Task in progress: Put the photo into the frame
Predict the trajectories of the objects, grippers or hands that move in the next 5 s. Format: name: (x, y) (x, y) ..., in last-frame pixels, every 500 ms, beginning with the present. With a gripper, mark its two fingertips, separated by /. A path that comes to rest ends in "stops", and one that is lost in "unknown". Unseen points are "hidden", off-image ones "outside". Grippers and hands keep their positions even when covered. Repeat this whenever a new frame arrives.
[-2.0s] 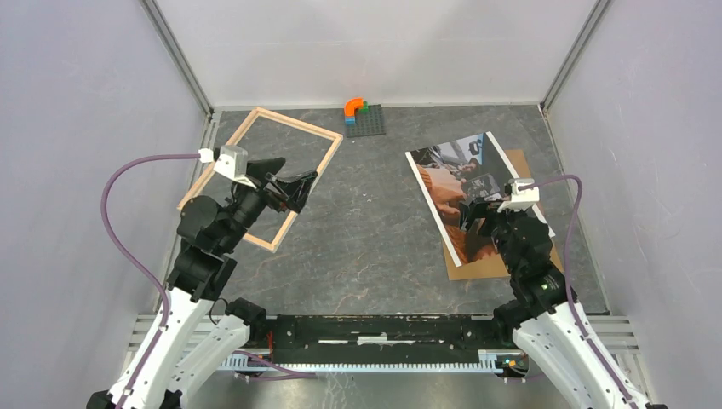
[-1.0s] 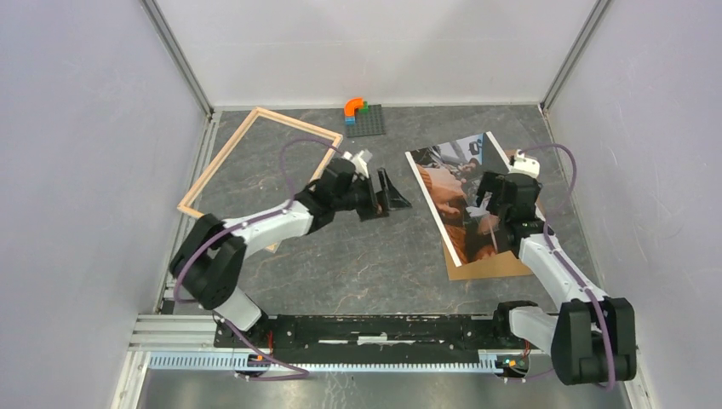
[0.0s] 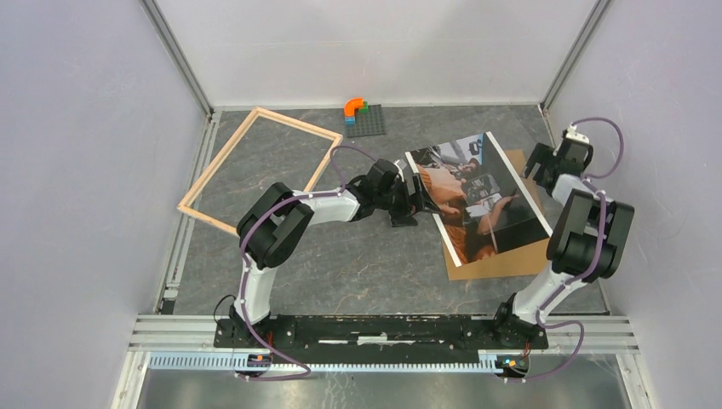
robot's left gripper: (418, 222)/(439, 211) (414, 230)/(437, 225) (413, 229)/(437, 224) (411, 227)/(435, 222) (403, 221)/(427, 216) (409, 221)/(432, 212) (414, 220)/(436, 210) (420, 215)/(443, 205) (422, 213)/(445, 203) (425, 219)/(446, 207) (431, 227)/(448, 212)
robot's right gripper: (528, 172)/(556, 183) (531, 143)/(560, 149) (526, 142)/(553, 147) (519, 152)/(545, 159) (505, 166)/(530, 174) (513, 152)/(540, 160) (522, 145)/(547, 154) (515, 154)/(539, 164) (507, 167)/(530, 178) stops

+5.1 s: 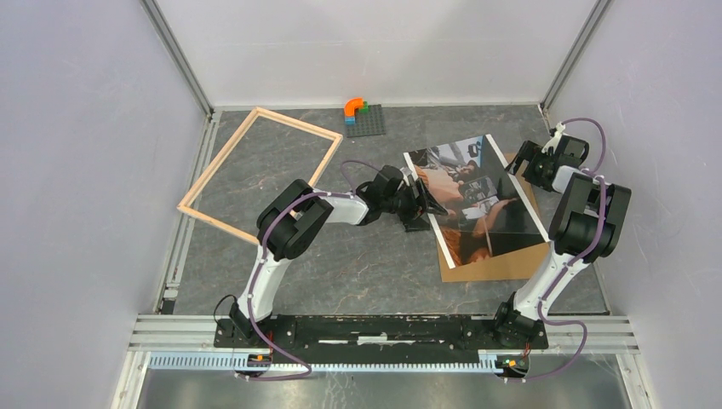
clear plastic sheet: (476, 188) (476, 184) (480, 176) (455, 181) (426, 188) (408, 193) (398, 195) stops
robot's left gripper: (432, 227)/(447, 213) (436, 222)/(444, 213) (446, 207)/(451, 202) (425, 204)/(425, 204) (378, 224)/(378, 224) (360, 238)/(360, 238) (351, 229)/(351, 229) (350, 228)/(350, 228) (350, 228)/(350, 228) (350, 228)/(350, 227) (326, 216)/(347, 206)
robot's right gripper: (507, 170)/(531, 180) (507, 170)/(531, 180) (507, 170)/(530, 181) (506, 177)/(533, 188) (446, 203)/(473, 201) (440, 235)/(465, 233) (428, 243)/(451, 240) (383, 259)/(403, 232) (382, 248)/(394, 227) (388, 236)/(394, 227) (397, 229)/(397, 229)

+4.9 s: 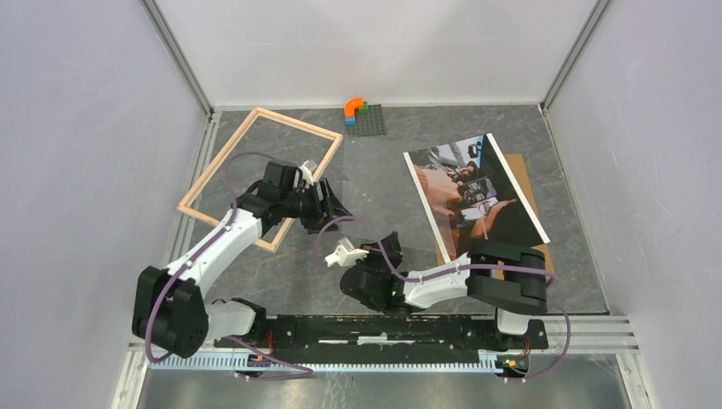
wooden picture frame: (263, 175) (263, 175) (263, 175) (265, 177) (289, 200) (317, 211) (329, 211) stops
clear plastic sheet: (394, 192) (404, 186) (415, 181) (420, 177) (425, 170) (430, 165) (434, 161) (377, 180) (352, 198) (343, 206) (343, 210)
robot's left gripper: (337, 226)/(352, 217) (281, 204)/(309, 190) (277, 221)/(303, 206) (287, 224)/(311, 209) (325, 242)/(348, 226) (371, 239)/(393, 223) (391, 221)/(410, 208) (329, 203)/(341, 181) (328, 219)/(332, 190) (332, 217)/(335, 195) (339, 221)/(339, 219)
robot's right gripper: (394, 230)/(394, 230) (409, 222)/(409, 222) (426, 213)/(426, 213) (435, 210)/(435, 210) (444, 204)/(444, 204) (448, 199)/(448, 199) (456, 193)/(456, 193) (408, 196)/(408, 196) (389, 220)/(389, 220) (384, 226)/(384, 226) (376, 238)/(381, 227)

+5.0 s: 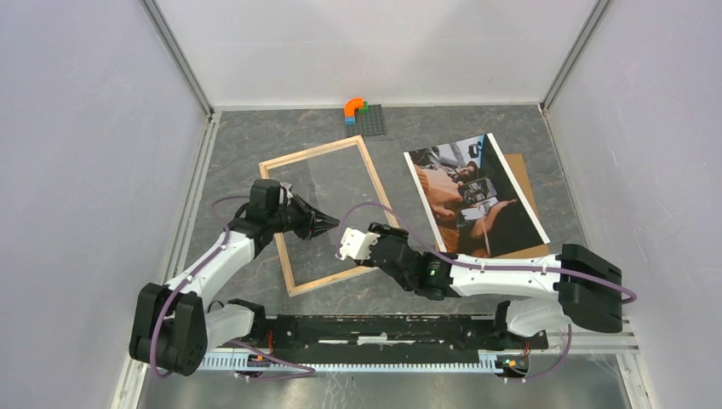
clear plastic sheet: (343, 210) (347, 208) (346, 207) (346, 207) (345, 206) (343, 206) (340, 205) (337, 203) (331, 201) (322, 199) (322, 202)
robot's left gripper: (338, 222)/(338, 222) (321, 231)/(321, 231) (314, 233)/(314, 233) (315, 232)/(315, 232) (313, 239)/(318, 233) (312, 242)/(322, 231) (288, 238)/(310, 220) (271, 226)/(296, 209) (268, 213)/(294, 198) (261, 198)/(289, 185) (261, 203)/(289, 190)
robot's right gripper: (375, 242)/(383, 225) (385, 236)/(409, 213) (405, 226)/(424, 222) (396, 229)/(407, 231) (397, 216)/(401, 218) (388, 222)/(391, 224) (390, 226)/(390, 226) (387, 225)/(387, 225) (381, 217)/(381, 217) (368, 216)/(368, 216) (370, 221)/(370, 221)

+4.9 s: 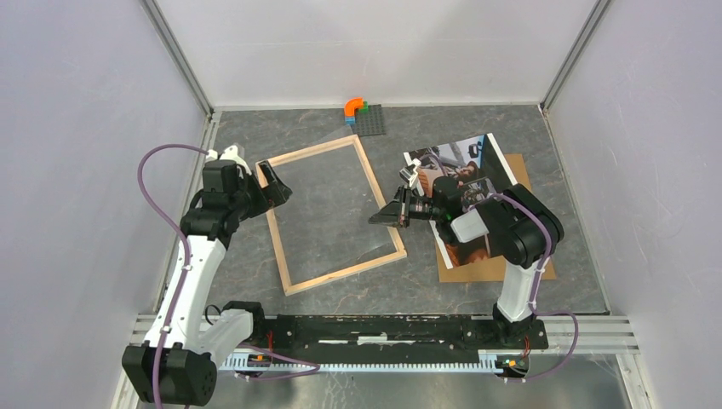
clear plastic sheet: (324, 203) (310, 194) (306, 192) (315, 197) (319, 201) (321, 204) (323, 206) stops
robot's left gripper: (261, 203)/(289, 190) (262, 187)/(289, 175) (259, 177)/(287, 167) (263, 187)/(291, 175) stops
robot's right gripper: (369, 221)/(369, 221) (362, 205)/(362, 205) (350, 208)/(350, 208) (362, 212)/(362, 212) (365, 217)/(365, 217) (366, 219)/(366, 219) (369, 222)/(369, 222) stops

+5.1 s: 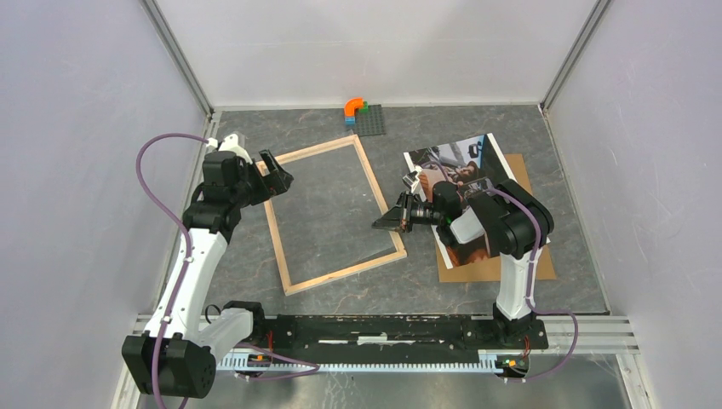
robot's left gripper: (262, 188)/(290, 177) (263, 189)/(291, 177) (265, 189)/(292, 178) (265, 190)/(292, 179) (267, 188)/(294, 178) (271, 189)/(298, 181) (284, 193)/(310, 186) (379, 214)/(400, 206) (418, 197)/(436, 189) (416, 203)/(431, 197) (428, 199)/(428, 199)
robot's right gripper: (373, 226)/(373, 226) (373, 227)/(373, 227) (372, 228)/(375, 229) (371, 222)/(383, 222) (381, 223)/(399, 220) (391, 222)/(411, 216) (413, 226)/(435, 219) (463, 221)/(486, 223) stops

